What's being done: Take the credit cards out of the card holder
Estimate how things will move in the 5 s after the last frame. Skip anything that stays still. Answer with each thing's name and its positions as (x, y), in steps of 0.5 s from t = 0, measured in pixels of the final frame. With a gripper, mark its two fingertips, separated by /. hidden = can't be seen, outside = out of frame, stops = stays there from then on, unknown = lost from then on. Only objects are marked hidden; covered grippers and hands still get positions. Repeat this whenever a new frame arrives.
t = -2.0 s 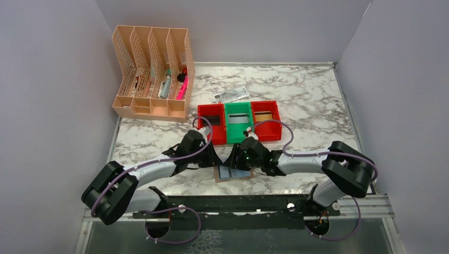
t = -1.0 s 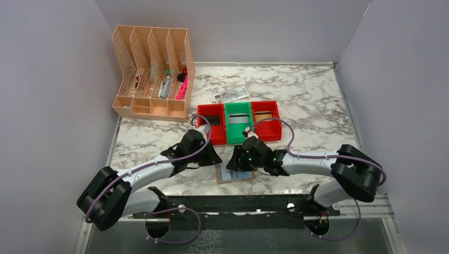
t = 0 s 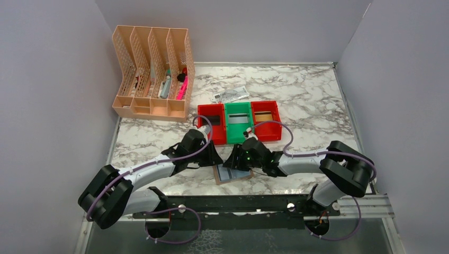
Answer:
robot's left gripper: (220, 162)/(223, 162) (217, 163)/(223, 162) (222, 161)/(226, 160) (227, 162)/(228, 162) (233, 163)/(235, 163) (243, 164)/(248, 165) (241, 165)/(249, 166) (231, 159)/(240, 160) (230, 162)/(238, 162) (232, 167)/(238, 166) (236, 168)/(239, 168)
robot's right gripper: (224, 166)/(231, 167) (224, 165)/(231, 166) (225, 165)/(231, 166) (226, 166)/(235, 167) (241, 162)/(252, 164) (259, 155)/(272, 159) (261, 159)/(273, 162) (247, 167)/(254, 167) (242, 169)/(248, 169) (245, 170)/(248, 170) (246, 169)/(249, 169)

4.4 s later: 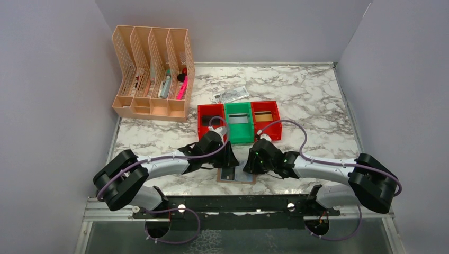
silver credit card: (244, 172) (243, 171) (243, 170) (242, 169) (241, 169) (240, 169) (239, 168) (234, 165) (228, 154) (225, 146) (231, 151)
robot's left gripper: (233, 165)/(239, 164) (234, 168)/(238, 167) (238, 171)/(239, 171) (238, 168)/(238, 168) (236, 168)/(237, 168) (237, 168)/(239, 168) (239, 168)/(239, 168) (233, 164)/(233, 164) (227, 154)/(227, 154) (223, 147)/(223, 147) (229, 152)/(229, 152)
robot's right gripper: (244, 169)/(248, 169) (246, 169)/(249, 169) (247, 169)/(250, 169) (247, 169)/(250, 169) (241, 165)/(244, 165) (244, 169)/(247, 169) (244, 168)/(248, 169) (245, 168)/(248, 168) (247, 164)/(252, 164) (242, 151)/(252, 150) (234, 150)/(239, 148)

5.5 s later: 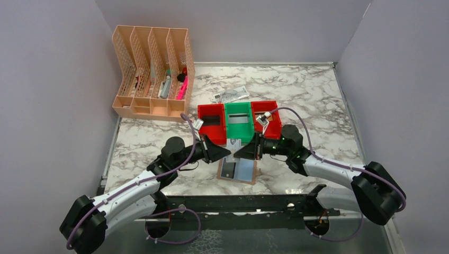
silver credit card: (234, 150) (234, 152) (236, 149) (242, 130) (246, 119) hidden hidden hidden (237, 121) stops
robot's left gripper: (231, 152)/(231, 152) (232, 153)/(232, 153) (220, 148)/(230, 149) (190, 134)/(210, 136) (178, 131)/(199, 134) (171, 131)/(193, 131) (170, 133)/(192, 133) (170, 133)/(191, 133) (174, 136)/(195, 136) (189, 139)/(207, 141) (208, 149)/(217, 149)
robot's right gripper: (235, 154)/(235, 154) (236, 153)/(236, 152) (237, 154)/(237, 154) (242, 132)/(242, 132) (246, 120)/(246, 120) (241, 112)/(241, 112) (240, 112)/(240, 111) (239, 114)/(241, 111) (237, 114)/(241, 109) (238, 137)/(244, 135) (235, 165)/(239, 165)

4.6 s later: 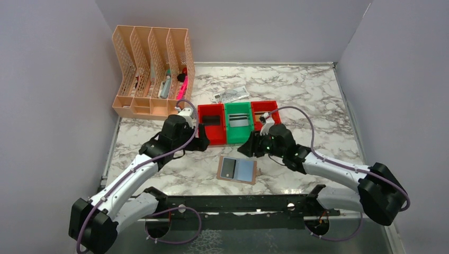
robot's left gripper: (194, 140)/(210, 142) (209, 150)/(218, 150) (214, 155)/(222, 156) (223, 167)/(227, 168) (227, 167)/(229, 167) (222, 163)/(227, 164) (224, 165)/(225, 165) (226, 165)/(226, 165) (226, 166)/(226, 166) (226, 166)/(226, 166) (221, 164)/(226, 165)
robot's right gripper: (238, 150)/(244, 148) (234, 166)/(238, 167) (231, 168)/(235, 169) (231, 168)/(234, 169) (233, 168)/(234, 169) (234, 168)/(236, 168) (233, 168)/(235, 168) (235, 170)/(235, 170) (237, 170)/(237, 170) (241, 170)/(241, 170) (242, 170)/(242, 170)

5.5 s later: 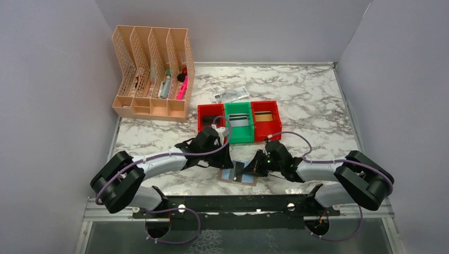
black credit card: (237, 171) (237, 171) (236, 171) (236, 170) (236, 169) (237, 170) (239, 169) (244, 161) (245, 153) (241, 144) (222, 126)
robot's left gripper: (229, 165)/(234, 167) (230, 170)/(233, 170) (230, 170)/(231, 170) (231, 170)/(231, 170) (231, 170)/(232, 170) (231, 170)/(231, 170) (230, 168)/(232, 168) (226, 163)/(229, 164) (218, 149)/(226, 151) (176, 131)/(195, 131) (162, 130)/(184, 127)
robot's right gripper: (243, 172)/(243, 172) (241, 170)/(244, 172) (240, 171)/(242, 172) (239, 171)/(240, 171) (239, 171)/(239, 172) (239, 170)/(240, 171) (242, 169)/(242, 169) (247, 162)/(247, 162) (249, 156)/(249, 156) (245, 146)/(245, 146) (223, 123)/(223, 123)

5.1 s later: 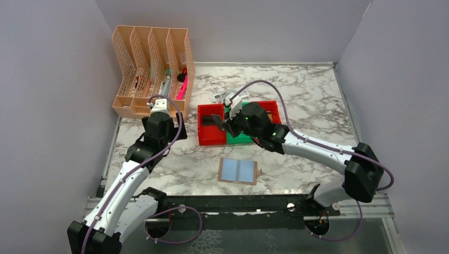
robot's left gripper: (161, 129)/(183, 127) (156, 129)/(178, 125) (146, 128)/(168, 121) (144, 128)/(166, 121) (144, 129)/(166, 122) (144, 129)/(166, 122) (145, 129)/(167, 122) (164, 129)/(185, 127) (209, 152)/(221, 155) (222, 168)/(232, 170) (225, 169)/(233, 170)
robot's right gripper: (222, 123)/(222, 123) (214, 123)/(214, 123) (212, 118)/(212, 118) (210, 119)/(210, 118) (209, 120)/(210, 117) (209, 124)/(210, 118) (212, 124)/(216, 118) (236, 151)/(246, 148) (245, 169)/(252, 170) (242, 168)/(250, 169) (236, 165)/(244, 167)

